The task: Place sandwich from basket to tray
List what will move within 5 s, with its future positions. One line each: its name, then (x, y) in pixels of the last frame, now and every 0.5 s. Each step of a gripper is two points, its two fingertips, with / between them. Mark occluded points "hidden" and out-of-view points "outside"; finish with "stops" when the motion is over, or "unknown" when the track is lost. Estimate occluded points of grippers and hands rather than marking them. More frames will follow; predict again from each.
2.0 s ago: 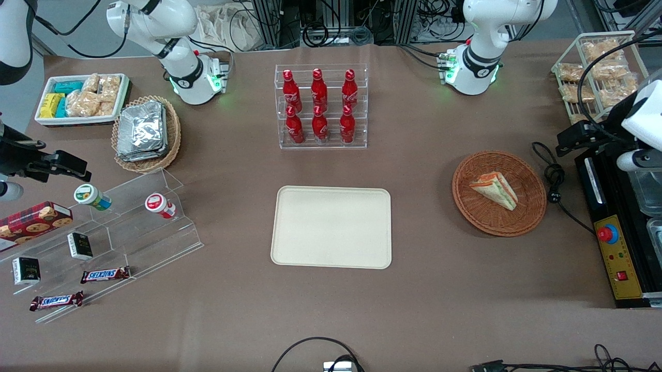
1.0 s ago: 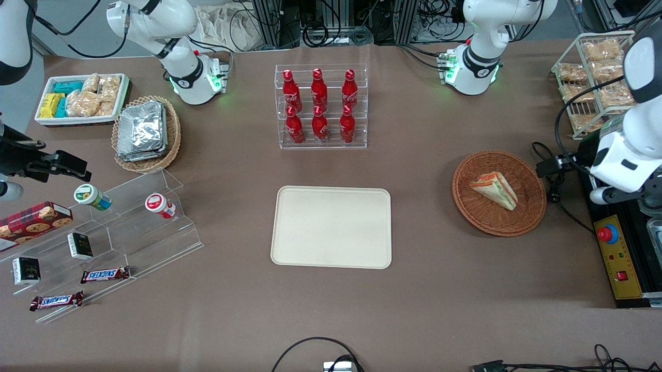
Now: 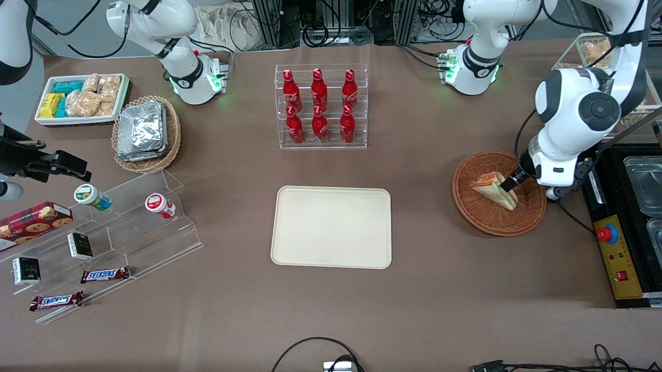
wrapped triangular sandwich: (495, 190) (495, 190) (495, 190) (495, 190) (496, 190) (498, 192) (493, 193) (487, 194) (457, 202) (426, 211) (397, 223)
gripper: (505, 188)/(526, 169) (494, 187)/(513, 169) (494, 190)/(510, 172) (491, 193)/(506, 176) (495, 191)/(501, 183) (498, 190)/(501, 187) (501, 184)/(506, 183) (487, 186)/(492, 187) (457, 188)/(463, 189) (424, 198)/(430, 199) (393, 213)/(398, 214)

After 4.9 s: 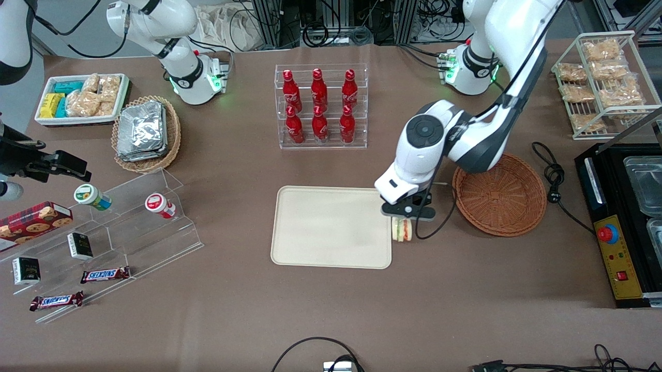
wrapped triangular sandwich: (401, 222) (379, 228) (370, 228) stops
gripper: (398, 210)/(404, 211) (377, 219)/(382, 220) (370, 221)/(375, 222) (367, 221)/(375, 223) (356, 219)/(383, 222) (365, 230)/(395, 229) (397, 244)/(430, 236) (449, 239)/(486, 229) (495, 226)/(535, 218) (515, 223)/(556, 214) (552, 210)/(595, 201)

